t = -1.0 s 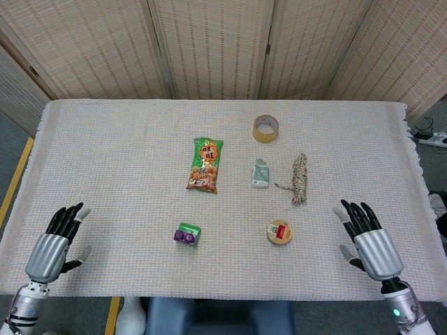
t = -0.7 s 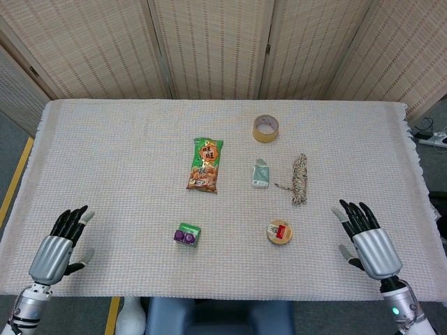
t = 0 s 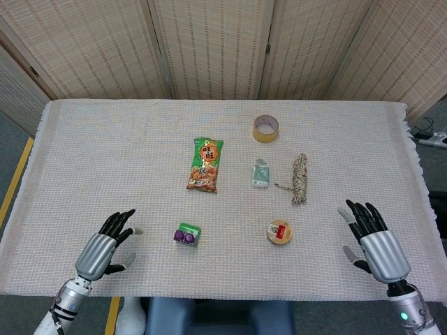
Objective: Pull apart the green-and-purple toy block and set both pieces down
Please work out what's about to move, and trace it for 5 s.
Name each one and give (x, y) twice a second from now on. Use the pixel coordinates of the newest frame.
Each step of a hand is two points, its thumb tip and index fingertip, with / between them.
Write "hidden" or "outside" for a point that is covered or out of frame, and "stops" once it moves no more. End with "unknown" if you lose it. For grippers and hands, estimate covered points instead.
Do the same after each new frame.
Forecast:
purple toy block: (184, 237) (184, 237) (184, 237) (184, 237) (184, 235) (183, 232) (182, 226) (188, 227) (196, 232) (202, 232) (201, 232)
green toy block: (189, 234) (189, 234) (189, 234) (189, 234) (189, 231) (191, 228) (191, 222) (198, 223) (206, 229) stops
left robot hand: (134, 255)/(142, 232) (166, 248)/(174, 225) (180, 249)/(187, 225) (184, 247)/(189, 229) (184, 244)/(188, 226) (184, 240)/(187, 224) (184, 234)/(186, 218) (190, 235)/(192, 219) (198, 241)/(200, 224) (203, 240)/(205, 223) (203, 240)/(205, 223)
right robot hand: (344, 246)/(339, 208) (348, 244)/(343, 205) (351, 243)/(347, 203) (352, 241)/(349, 202) (351, 241)/(349, 201) (316, 246)/(309, 207) (270, 248)/(264, 208) (242, 244)/(239, 203) (224, 241)/(222, 200) (218, 244)/(216, 202) (217, 245)/(214, 204)

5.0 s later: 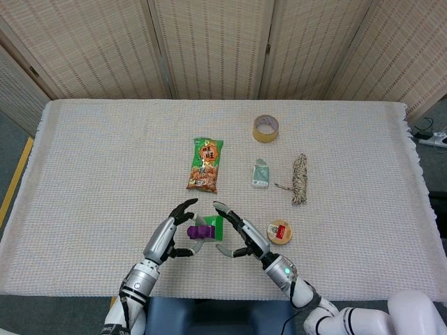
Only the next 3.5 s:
purple toy block: (201, 232) (203, 235) (196, 228) (180, 219) (174, 222) (182, 230) (193, 232) (192, 233)
green toy block: (210, 229) (213, 232) (217, 231) (229, 224) (256, 213) (270, 214) (264, 214) (247, 204)
left robot hand: (203, 240)/(205, 223) (205, 243)/(207, 226) (198, 236)/(200, 220) (182, 227)/(184, 212) (175, 229)/(178, 215) (182, 237)/(186, 223) (183, 232)/(189, 205) (166, 238)/(176, 216)
right robot hand: (217, 245)/(214, 204) (214, 246)/(207, 219) (220, 244)/(213, 216) (234, 239)/(227, 209) (263, 227)/(255, 197) (275, 227)/(267, 200) (273, 229)/(265, 196) (286, 232)/(276, 195)

